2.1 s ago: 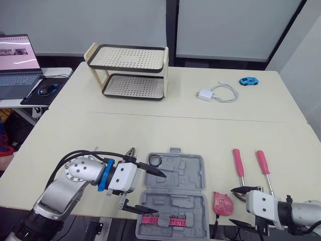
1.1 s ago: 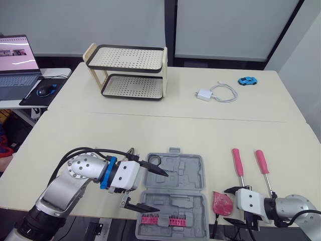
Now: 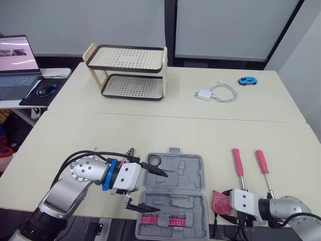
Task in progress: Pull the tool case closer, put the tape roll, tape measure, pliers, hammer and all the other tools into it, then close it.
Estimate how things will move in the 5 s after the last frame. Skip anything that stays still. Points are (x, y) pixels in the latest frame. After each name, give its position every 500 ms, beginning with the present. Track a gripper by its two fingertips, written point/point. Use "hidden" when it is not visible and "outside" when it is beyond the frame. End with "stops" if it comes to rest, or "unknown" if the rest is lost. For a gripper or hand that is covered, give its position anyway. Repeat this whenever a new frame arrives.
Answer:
pink tape measure: (222, 203) (213, 182) (203, 165) (194, 166) (193, 165) (192, 164) stops
left gripper: (169, 176)/(161, 210) (158, 164)/(154, 194) (150, 154)/(150, 181) (152, 154)/(152, 182) (154, 153)/(154, 181) (155, 153)/(155, 181) (155, 152)/(156, 180) (156, 152)/(156, 179) (157, 151)/(157, 177) (157, 149)/(157, 176) (147, 144)/(150, 169)
right gripper: (220, 194)/(219, 214) (211, 176)/(211, 193) (202, 162)/(204, 176) (193, 161)/(195, 175) (191, 160)/(193, 173) (191, 159)/(193, 173) (192, 156)/(194, 170) (189, 156)/(190, 166) (192, 157)/(191, 166) (195, 159)/(194, 167) (192, 155)/(191, 164)

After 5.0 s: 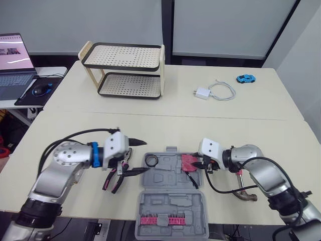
pink and black pliers: (118, 171) (118, 171) (118, 171) (118, 171) (119, 171) (120, 170) (121, 170) (140, 158) (149, 162) (157, 170) (161, 174)
left gripper: (147, 144)/(150, 169) (120, 156)/(127, 177) (92, 168)/(104, 184) (64, 181)/(81, 192) (83, 174)/(98, 183) (103, 168)/(115, 174) (122, 162)/(131, 165) (142, 150)/(147, 161) (154, 155)/(157, 168) (164, 164)/(165, 177) (169, 169)/(170, 182)
right gripper: (192, 155)/(191, 164) (218, 160)/(214, 174) (245, 165)/(237, 184) (271, 170)/(260, 194) (247, 164)/(239, 190) (222, 158)/(219, 187) (198, 153)/(198, 183) (203, 151)/(199, 180) (195, 157)/(192, 180) (184, 166)/(182, 182) (177, 171)/(176, 181)

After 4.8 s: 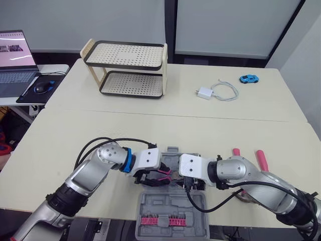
pink and black pliers: (161, 175) (160, 174) (160, 174) (160, 174) (162, 173) (167, 172) (172, 170) (168, 175) (167, 177) stops
left gripper: (170, 169)/(171, 182) (168, 168)/(169, 181) (168, 167)/(169, 181) (168, 167)/(169, 180) (164, 166)/(164, 182) (152, 163)/(151, 185) (141, 161)/(137, 188) (140, 162)/(135, 190) (140, 160)/(136, 188) (139, 158)/(136, 185) (137, 159)/(135, 186)
right gripper: (178, 172)/(176, 183) (177, 169)/(176, 179) (175, 169)/(174, 179) (173, 168)/(173, 178) (174, 167)/(173, 177) (179, 167)/(178, 175) (184, 166)/(183, 174) (178, 172)/(178, 178) (175, 174)/(174, 178) (170, 174)/(170, 177) (169, 176)/(169, 178)

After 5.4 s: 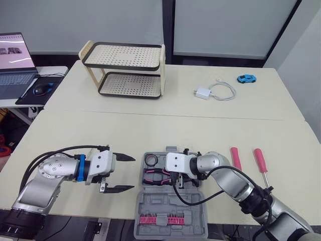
pink tape measure: (190, 163) (190, 163) (189, 164) (189, 164) (190, 164) (191, 164) (191, 164) (192, 164) (193, 162) (194, 157) (192, 154)
pink and black pliers: (167, 177) (167, 177) (166, 178) (167, 178) (168, 178) (168, 178) (168, 178) (169, 178) (170, 176) (171, 168) (170, 165)
grey tool case: (172, 196) (172, 196) (171, 196) (172, 196) (173, 196) (173, 196) (173, 196) (174, 196) (175, 194) (174, 186) (174, 182)
black tape roll: (151, 160) (151, 160) (151, 161) (152, 161) (152, 161) (152, 161) (153, 161) (154, 161) (155, 159) (157, 152) (156, 149)
left gripper: (136, 160)/(134, 186) (102, 149)/(111, 170) (50, 177)/(68, 188) (59, 178)/(75, 192) (68, 180)/(83, 195) (119, 182)/(122, 188) (138, 190)/(138, 192) (145, 189)/(145, 190) (149, 185)/(148, 187) (150, 176)/(149, 178) (150, 173)/(149, 175)
right gripper: (168, 177)/(168, 179) (196, 151)/(196, 153) (276, 183)/(277, 185) (280, 181)/(274, 194) (283, 179)/(272, 203) (235, 182)/(233, 190) (213, 189)/(213, 190) (203, 190)/(203, 192) (200, 188)/(200, 189) (199, 181)/(199, 183) (198, 177)/(198, 178)

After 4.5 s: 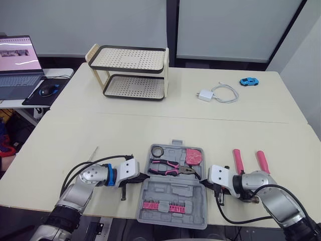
pink tape measure: (194, 157) (192, 154) (193, 150) (194, 146) (195, 145) (195, 146) (195, 146) (195, 146) (194, 146) (193, 146) (191, 146)
pink and black pliers: (171, 168) (170, 165) (171, 161) (172, 156) (173, 155) (173, 155) (173, 156) (173, 156) (173, 157) (171, 157) (169, 157)
grey tool case: (174, 186) (174, 182) (174, 177) (176, 172) (176, 171) (177, 171) (177, 171) (177, 172) (176, 172) (175, 172) (173, 172)
black tape roll: (157, 152) (156, 149) (158, 145) (160, 141) (160, 140) (160, 141) (160, 141) (160, 142) (160, 142) (158, 143) (156, 143)
left gripper: (150, 176)/(149, 178) (150, 173)/(149, 175) (151, 168)/(151, 169) (153, 164)/(152, 165) (154, 162)/(153, 163) (154, 163)/(153, 164) (135, 161)/(135, 162) (112, 157)/(113, 159) (83, 160)/(87, 162) (28, 185)/(49, 188) (34, 186)/(55, 189)
right gripper: (199, 181)/(199, 183) (198, 177)/(198, 178) (198, 173)/(198, 174) (199, 168)/(199, 170) (200, 167)/(200, 168) (200, 167)/(200, 168) (216, 164)/(216, 165) (235, 160)/(235, 162) (259, 164)/(258, 167) (301, 195)/(293, 205) (273, 159)/(265, 182)

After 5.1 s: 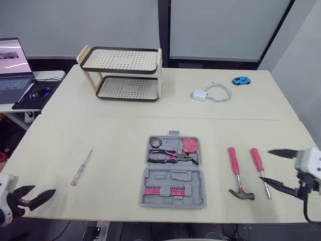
clear tester screwdriver: (82, 168) (86, 164) (82, 166) (84, 165) (86, 164) (133, 163) (149, 167) (166, 171) (173, 172) stops
left gripper: (36, 186)/(56, 190) (49, 178)/(70, 182) (77, 161)/(96, 163) (83, 165)/(95, 167) (88, 164)/(91, 165) (135, 161)/(136, 166) (149, 165)/(150, 169) (164, 170)/(164, 173) (171, 170)/(171, 177) (172, 169)/(171, 178) (171, 169)/(171, 174)
right gripper: (267, 152)/(259, 177) (205, 141)/(205, 170) (203, 144)/(204, 173) (202, 142)/(202, 171) (203, 141)/(203, 170) (216, 151)/(213, 179) (217, 155)/(214, 183) (219, 159)/(215, 187) stops

